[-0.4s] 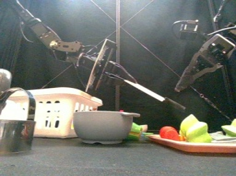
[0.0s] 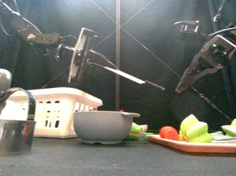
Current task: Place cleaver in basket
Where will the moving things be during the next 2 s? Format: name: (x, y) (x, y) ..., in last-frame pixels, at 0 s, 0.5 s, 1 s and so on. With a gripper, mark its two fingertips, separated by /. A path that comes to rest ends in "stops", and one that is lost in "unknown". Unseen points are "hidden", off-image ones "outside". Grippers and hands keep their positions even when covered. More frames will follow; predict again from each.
white cleaver with dark handle: (133, 78) (82, 65) (66, 90) hidden hidden
left gripper: (118, 69)/(117, 71) (70, 58)/(69, 61) (56, 79)/(53, 81) (54, 82)/(48, 87) (52, 85)/(43, 91)

